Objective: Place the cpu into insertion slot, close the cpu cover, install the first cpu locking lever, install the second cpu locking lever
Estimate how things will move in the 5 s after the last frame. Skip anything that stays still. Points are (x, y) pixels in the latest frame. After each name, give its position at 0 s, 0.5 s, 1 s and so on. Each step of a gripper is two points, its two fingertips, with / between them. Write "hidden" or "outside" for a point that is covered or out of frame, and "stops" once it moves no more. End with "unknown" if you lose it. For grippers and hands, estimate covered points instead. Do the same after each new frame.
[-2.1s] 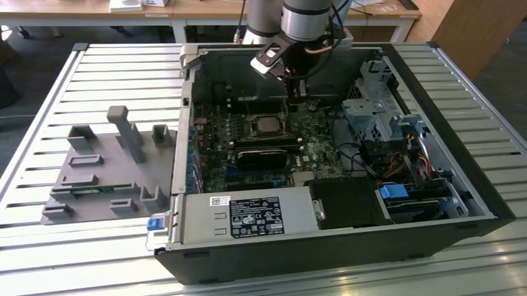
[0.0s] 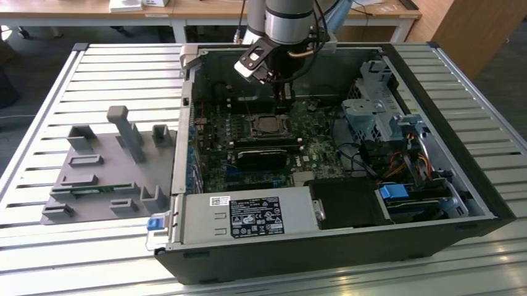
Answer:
gripper: (279, 118)/(278, 118) (275, 119)/(275, 118) (273, 119)/(273, 119) (271, 119)/(271, 119) (271, 119)/(271, 119) (271, 118)/(271, 118) (271, 117)/(271, 117) (271, 114)/(271, 114) (272, 111)/(272, 111) (272, 108)/(272, 107) (273, 103)/(273, 103)

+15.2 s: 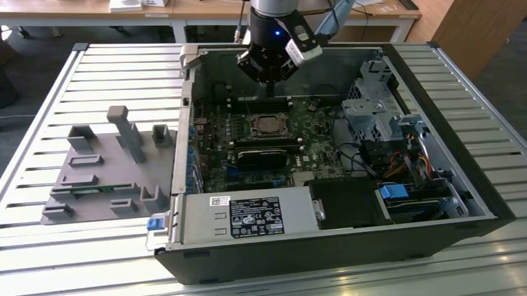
gripper: (268, 100)/(268, 100) (264, 101)/(264, 101) (258, 103)/(258, 103) (255, 104)/(255, 104) (250, 106)/(249, 106) (244, 107)/(244, 107) (240, 109)/(240, 109) stops

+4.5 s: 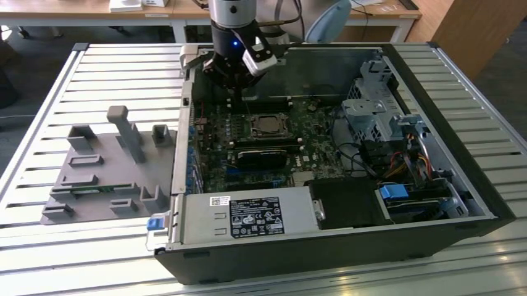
second metal cpu locking lever: (247, 105) (247, 105) (247, 105) (248, 105) (251, 105) (255, 105) (262, 108) stops
gripper: (238, 106)/(238, 106) (238, 105)/(238, 105) (239, 105)/(239, 105) (242, 104)/(241, 104) (245, 104)/(245, 104) (250, 104)/(250, 104) (256, 104)/(255, 104) (260, 104)/(260, 104) stops

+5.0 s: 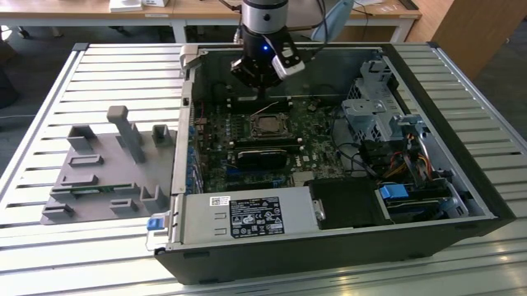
gripper: (261, 103)/(261, 103) (262, 103)/(261, 103) (263, 105)/(262, 105) (264, 106)/(264, 106) (265, 107)/(265, 107) (266, 107)/(266, 107) (267, 108)/(267, 108) stops

